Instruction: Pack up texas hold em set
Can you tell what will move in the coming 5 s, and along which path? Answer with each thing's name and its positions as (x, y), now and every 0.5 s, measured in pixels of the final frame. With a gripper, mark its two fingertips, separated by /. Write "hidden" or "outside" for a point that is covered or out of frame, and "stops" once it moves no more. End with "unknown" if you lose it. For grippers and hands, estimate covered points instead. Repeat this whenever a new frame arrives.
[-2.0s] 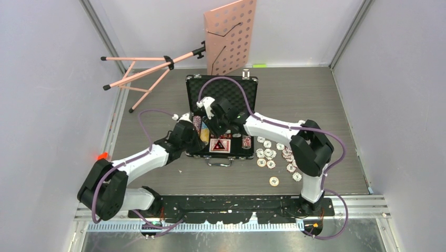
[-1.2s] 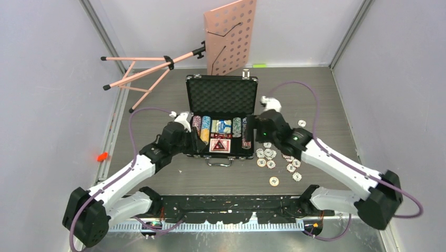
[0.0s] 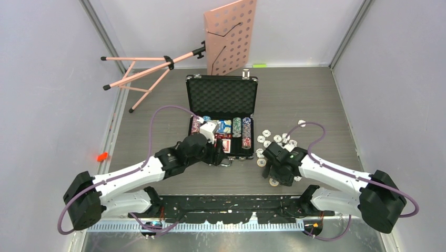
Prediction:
yellow poker chip: (274, 181) (272, 181) (265, 170) (261, 163) stops
left gripper: (217, 165)/(225, 159) (206, 166)/(211, 159) (202, 168)/(207, 161) stops
right gripper: (266, 176)/(279, 184) (266, 177)/(277, 183) (259, 167)/(271, 172) (255, 159)/(267, 164) (254, 157)/(267, 162) (254, 158)/(267, 162) (255, 158)/(268, 163) stops

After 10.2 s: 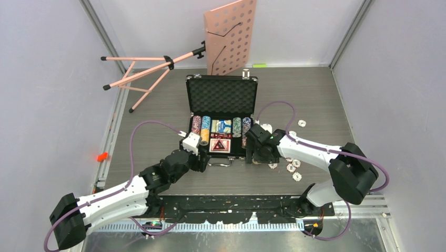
yellow poker chip: (256, 160) (256, 160) (256, 160) (254, 160) hidden hidden (253, 162) (253, 162) (250, 174) stops
yellow poker chip: (256, 161) hidden hidden hidden hidden hidden (253, 162) (253, 162) (250, 174) stops
right gripper: (248, 162)/(265, 163) (247, 163)/(264, 162) (247, 164)/(264, 162) (248, 163)/(261, 163) (244, 175)/(259, 171) (244, 167)/(258, 167) (246, 162)/(259, 164) (247, 161)/(259, 164) (246, 171)/(257, 173) (242, 175)/(258, 173) (245, 181)/(259, 176)

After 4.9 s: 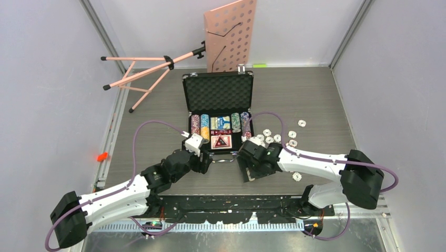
yellow poker chip: (251, 176) (251, 176) (252, 174) (253, 173) (253, 172) (252, 172) (252, 172) (249, 168) (245, 159) (241, 151) (240, 150)
yellow poker chip: (251, 177) (251, 177) (252, 175) (253, 173) (253, 173) (252, 173) (252, 172) (249, 169) (245, 160) (241, 151) (240, 150)
left gripper: (204, 173)/(211, 162) (204, 173)/(211, 162) (204, 173)/(211, 162) (204, 173)/(211, 162) (204, 173)/(211, 162) (204, 173)/(211, 162) (204, 174)/(212, 162) (208, 175)/(217, 163) (219, 178)/(229, 166) (229, 178)/(238, 165) (234, 167)/(241, 154)
right gripper: (245, 181)/(259, 176) (245, 180)/(259, 175) (248, 179)/(259, 175) (247, 175)/(260, 172) (245, 173)/(261, 171) (246, 173)/(259, 172) (246, 172)/(258, 172) (245, 168)/(256, 169) (241, 157)/(250, 162) (238, 147)/(245, 154) (238, 146)/(245, 154)

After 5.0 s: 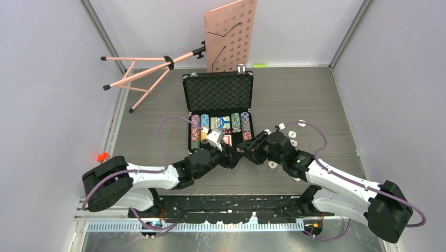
yellow poker chip: (240, 150) (240, 151) hidden hidden hidden hidden hidden hidden hidden (203, 141) hidden
yellow poker chip: (240, 150) (240, 152) hidden hidden hidden hidden hidden hidden hidden (203, 140) hidden
left gripper: (234, 166)/(241, 152) (237, 155)/(241, 148) (221, 146)/(225, 141) (204, 153)/(208, 147) (202, 149)/(206, 145) (202, 146)/(207, 142) (203, 146)/(209, 140) (204, 146)/(209, 138) (200, 149)/(202, 133) (196, 152)/(194, 128) (199, 152)/(196, 128)
right gripper: (238, 146)/(245, 154) (238, 146)/(245, 155) (247, 140)/(260, 154) (257, 143)/(269, 154) (257, 142)/(271, 153) (257, 144)/(272, 154) (258, 146)/(272, 153) (257, 146)/(271, 153) (249, 142)/(263, 148) (240, 138)/(254, 143) (228, 150)/(244, 153)

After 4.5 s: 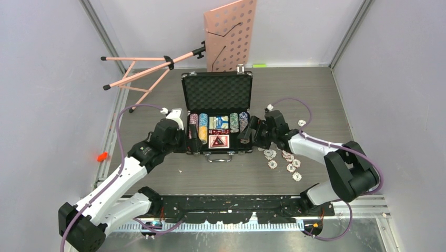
left gripper: (196, 152)/(194, 128) (199, 152)/(196, 128) (214, 152)/(211, 136) (216, 150)/(220, 141) (219, 143)/(224, 136) (220, 140)/(225, 133) (219, 139)/(224, 132) (213, 138)/(218, 131) (207, 144)/(211, 135) (204, 147)/(209, 138) (202, 148)/(207, 139)
right gripper: (240, 138)/(254, 143) (227, 152)/(243, 154) (257, 137)/(271, 142) (262, 136)/(276, 141) (263, 138)/(277, 142) (261, 141)/(276, 144) (259, 144)/(274, 146) (259, 149)/(276, 150) (260, 151)/(277, 154) stops

